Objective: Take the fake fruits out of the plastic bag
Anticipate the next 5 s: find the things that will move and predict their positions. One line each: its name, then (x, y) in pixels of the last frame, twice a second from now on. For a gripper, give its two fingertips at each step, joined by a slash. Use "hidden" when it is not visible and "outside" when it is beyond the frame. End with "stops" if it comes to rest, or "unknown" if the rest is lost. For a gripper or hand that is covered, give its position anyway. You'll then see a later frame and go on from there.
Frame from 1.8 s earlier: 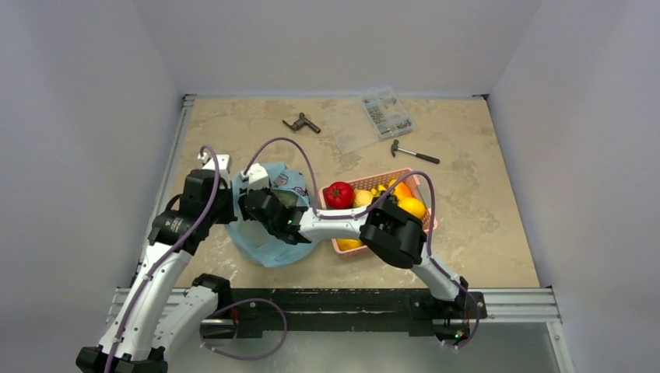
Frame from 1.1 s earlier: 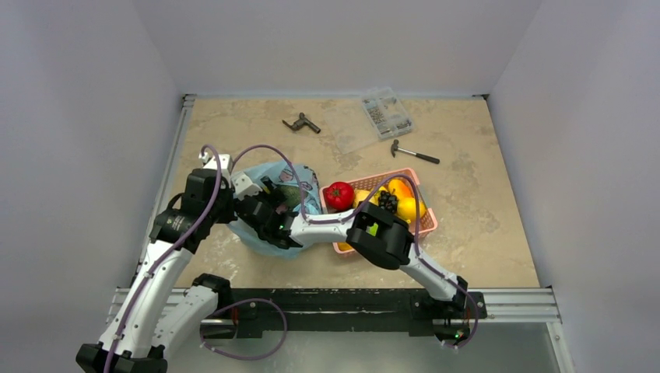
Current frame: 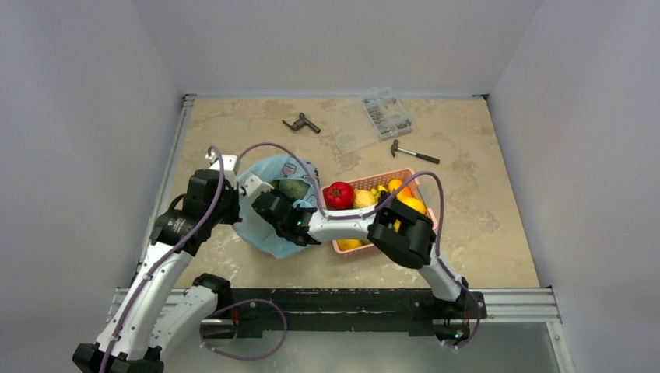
robot's left gripper: (238, 207)/(239, 207) (231, 206)/(233, 206) (231, 205)/(233, 205) (228, 205)/(229, 205) stops
robot's right gripper: (273, 191)/(274, 190) (259, 202)/(262, 200) (249, 209)/(263, 194) (254, 191)/(270, 170) (256, 183)/(263, 172) (256, 191)/(256, 190) (250, 191)/(257, 183) (259, 194)/(273, 170) (260, 191)/(269, 172) (256, 194)/(265, 177) (247, 201)/(260, 183)

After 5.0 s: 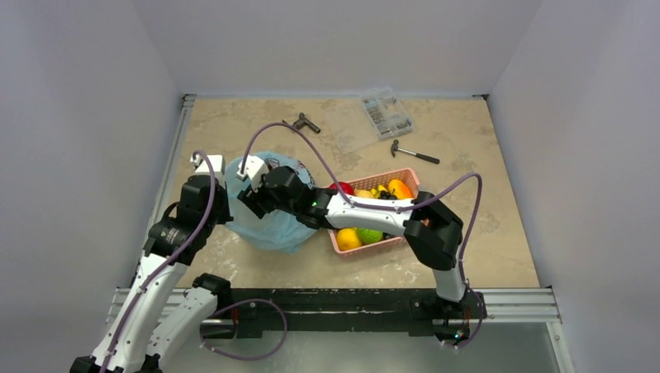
light blue plastic bag: (271, 202) (272, 202) (272, 202) (272, 202) (273, 202) (274, 205) (276, 212) stops
dark green-orange citrus fruit: hidden (295, 214) (343, 205) (346, 218) (343, 220) (342, 221) hidden (345, 217) stops
robot's left gripper: (223, 203)/(225, 203) (225, 204)/(226, 204) (221, 205)/(222, 205) (220, 207)/(221, 207) (220, 207)/(223, 207) (236, 209)/(237, 209) (247, 217)/(248, 217) (251, 224)/(252, 224) (245, 214)/(246, 214) (236, 211)/(252, 212) (207, 189)/(242, 188)
robot's right gripper: (247, 200)/(260, 183) (275, 210)/(289, 193) (328, 193)/(347, 182) (332, 213)/(350, 203) (327, 215)/(354, 199) (303, 193)/(332, 174) (278, 209)/(286, 202) (301, 232)/(311, 223) (286, 234)/(303, 218) (267, 227)/(287, 207) (267, 249)/(279, 235)

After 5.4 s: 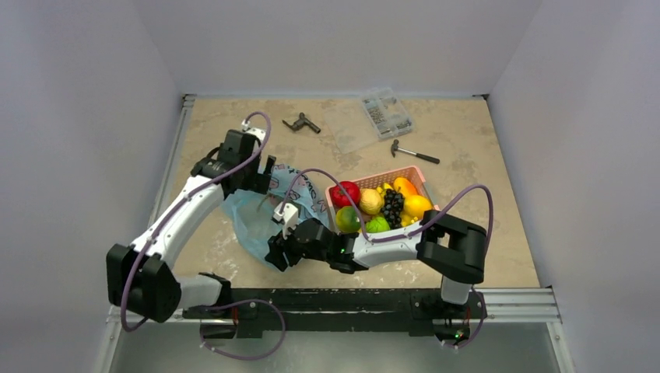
light blue plastic bag: (274, 215) (273, 211) (271, 213) (268, 215) (269, 212) (271, 205) stops
green netted melon: hidden (283, 203) hidden hidden hidden hidden (263, 201) (266, 200) (270, 203) stops
robot's left gripper: (231, 176)/(262, 185) (261, 172)/(262, 173) (261, 191)/(261, 191) (247, 189)/(248, 189) (247, 187)/(248, 187) (243, 187)/(244, 187) (219, 189)/(220, 189) (219, 197)/(220, 197) stops
robot's right gripper: (265, 257)/(276, 245) (269, 259)/(279, 247) (276, 246)/(288, 233) (263, 229)/(281, 207) (255, 226)/(274, 197) (266, 204)/(287, 181) (281, 221)/(296, 211) (273, 228)/(289, 217) (241, 217)/(260, 198) (231, 218)/(245, 204) (236, 208)/(237, 207)

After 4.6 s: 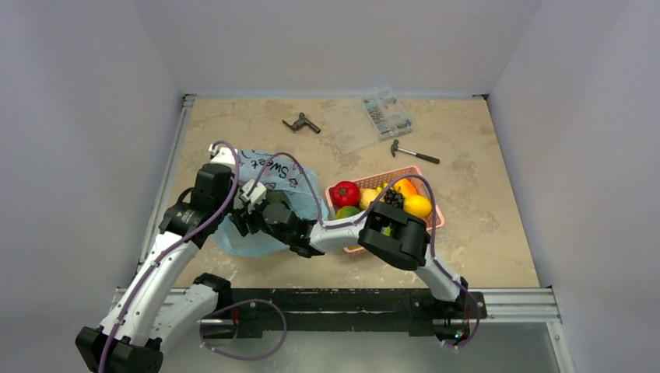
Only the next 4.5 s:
light blue plastic bag: (269, 204) (266, 206) (258, 205) (250, 201) (242, 198) stops
green netted melon: (273, 206) (269, 206) (260, 197) (303, 181) (345, 165) (383, 188) (389, 198) stops
robot's left gripper: (222, 196)/(223, 196) (218, 195)/(219, 195) (210, 191)/(212, 191) (206, 195)/(207, 195) (193, 197)/(206, 195) (176, 200)/(213, 189) (188, 206)/(221, 194) (208, 208)/(237, 204) (150, 208)/(184, 209) (132, 218)/(167, 220)
robot's right gripper: (230, 216)/(242, 203) (239, 210)/(240, 209) (246, 173)/(247, 172) (246, 195)/(247, 194) (310, 148)/(312, 147) (366, 164)/(367, 164) (383, 175)/(389, 173) (372, 181)/(401, 174) (429, 156)/(467, 156) (487, 152)/(523, 159)

